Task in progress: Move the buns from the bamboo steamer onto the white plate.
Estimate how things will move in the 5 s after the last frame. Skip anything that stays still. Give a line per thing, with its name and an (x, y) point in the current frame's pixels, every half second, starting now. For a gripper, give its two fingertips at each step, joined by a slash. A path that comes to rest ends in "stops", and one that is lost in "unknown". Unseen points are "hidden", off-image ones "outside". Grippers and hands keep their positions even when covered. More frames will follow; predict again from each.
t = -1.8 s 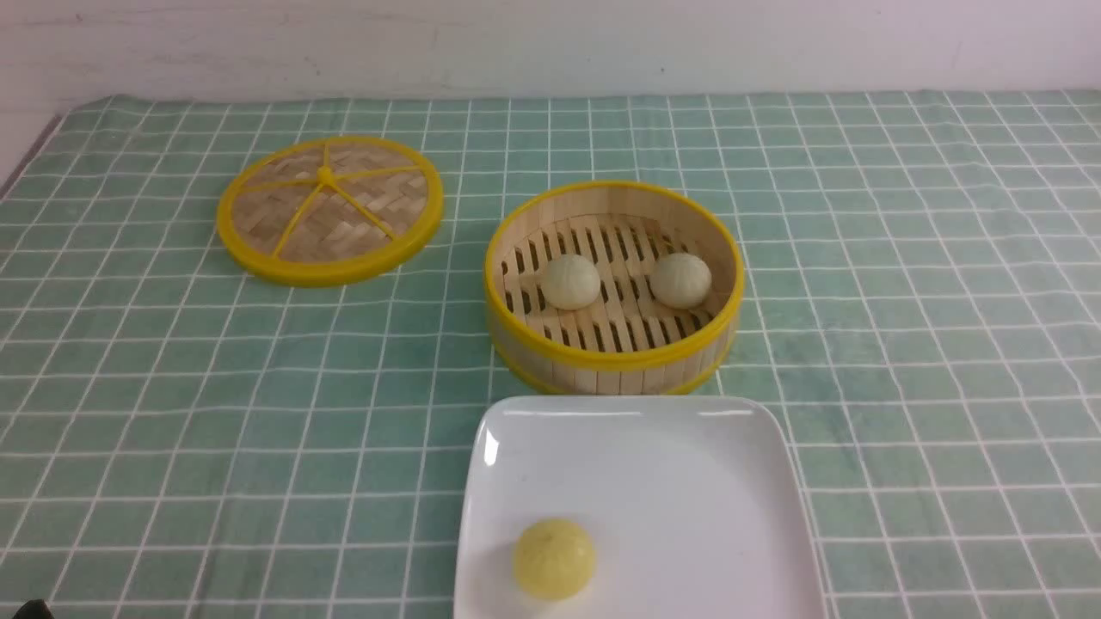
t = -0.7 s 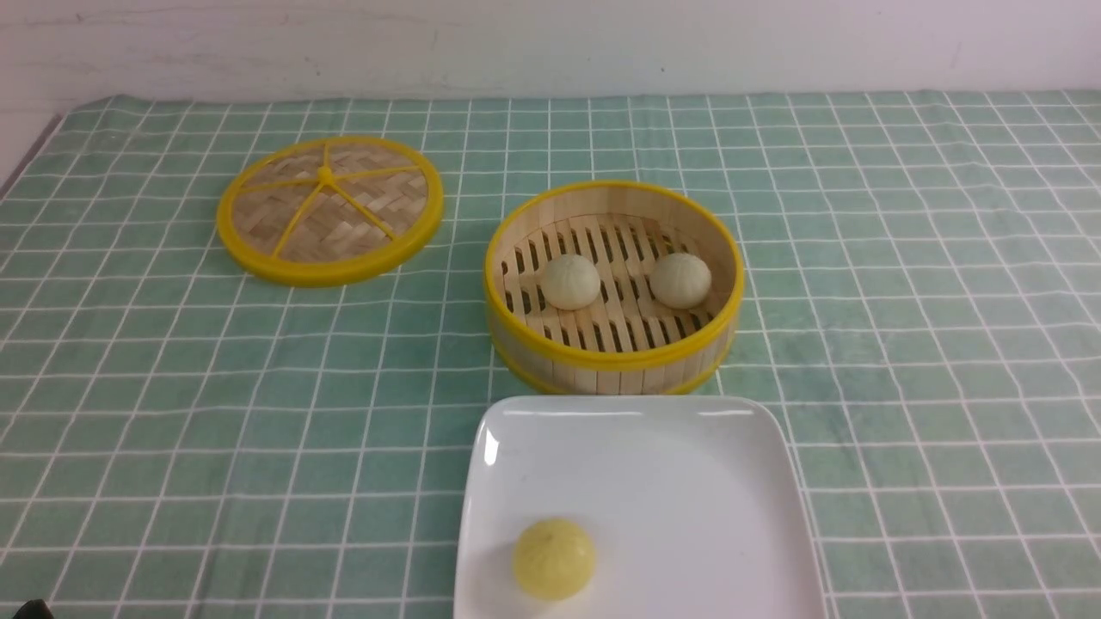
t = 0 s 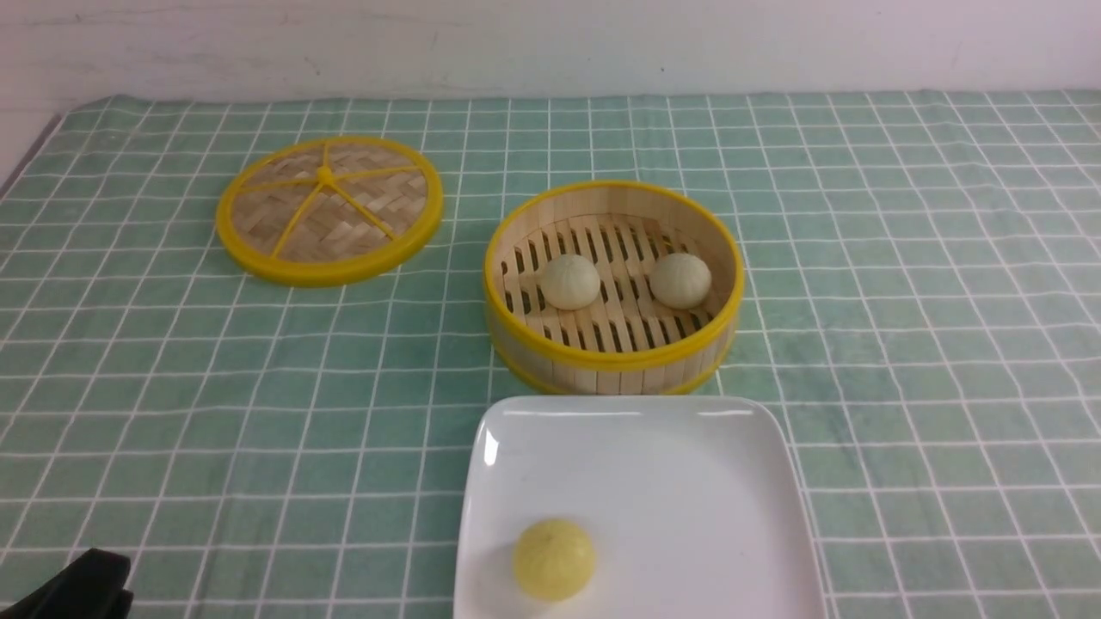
pale round bun: (681, 280) (681, 280) (681, 280) (681, 280) (682, 282) (735, 292) (700, 473) (694, 511) stops
robot's left gripper: (101, 593)/(101, 564) outside (147, 546)/(148, 545) (192, 549)/(195, 548) (191, 544)/(198, 541) (192, 544)/(201, 540) (192, 516)/(204, 510) (186, 493)/(204, 486) (357, 373)/(380, 361) (537, 260)/(590, 262) (554, 288)/(589, 293)
robot's right gripper: outside outside (1014, 495)/(1015, 495) (731, 315)/(738, 314) (670, 270)/(709, 251) (732, 252)/(736, 250) (666, 498)/(684, 489) (775, 440)/(830, 406) outside outside outside

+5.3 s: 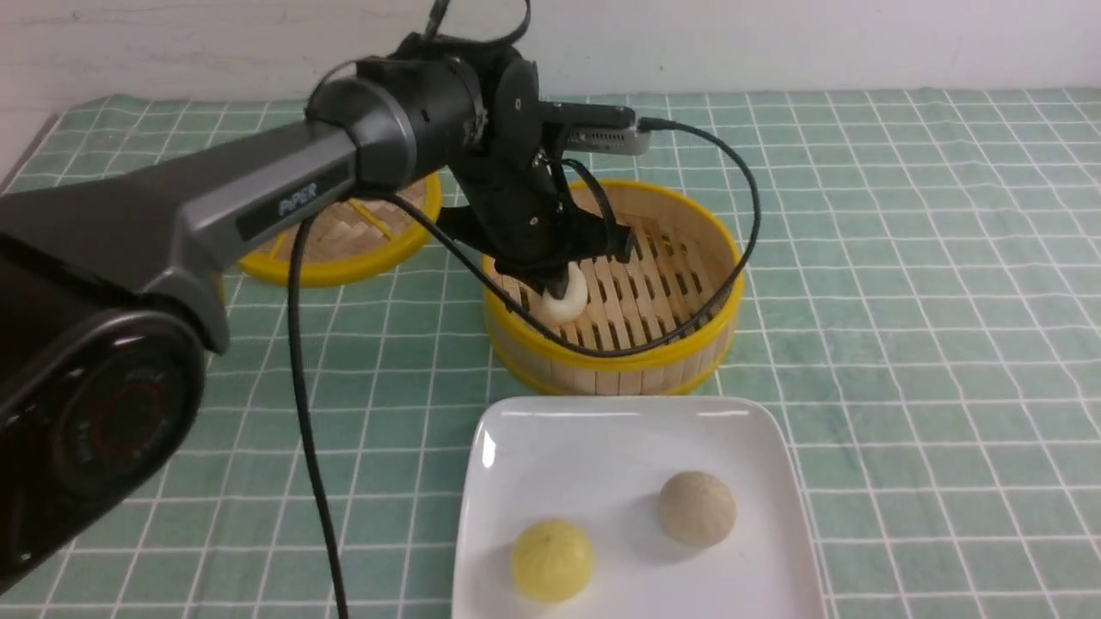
pale round bun: (561, 291) (509, 339) (601, 479) (606, 502) stops
robot's left gripper: (557, 282)/(561, 283) (498, 327)/(503, 327) (593, 460)/(610, 464) (581, 415)/(641, 427) (579, 356)/(626, 368) (590, 351)/(590, 351) (574, 338)/(574, 338) (287, 184)/(287, 184) (254, 413)/(255, 413) (281, 467)/(284, 468) (139, 536)/(145, 536)

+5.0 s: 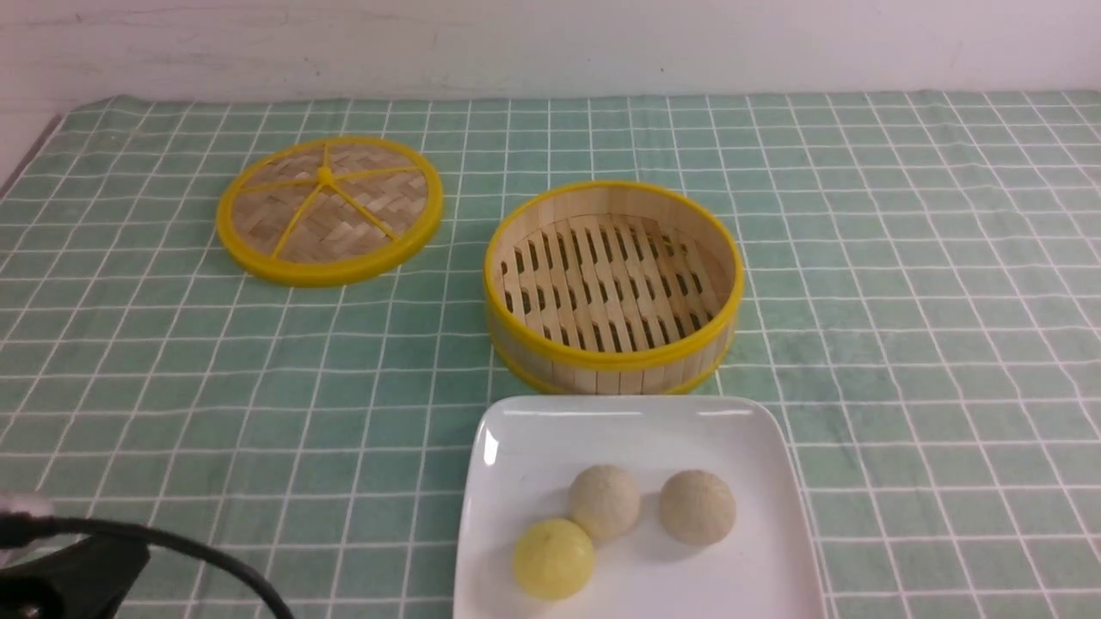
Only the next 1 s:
robot's left gripper: (139, 536)/(145, 536) outside outside

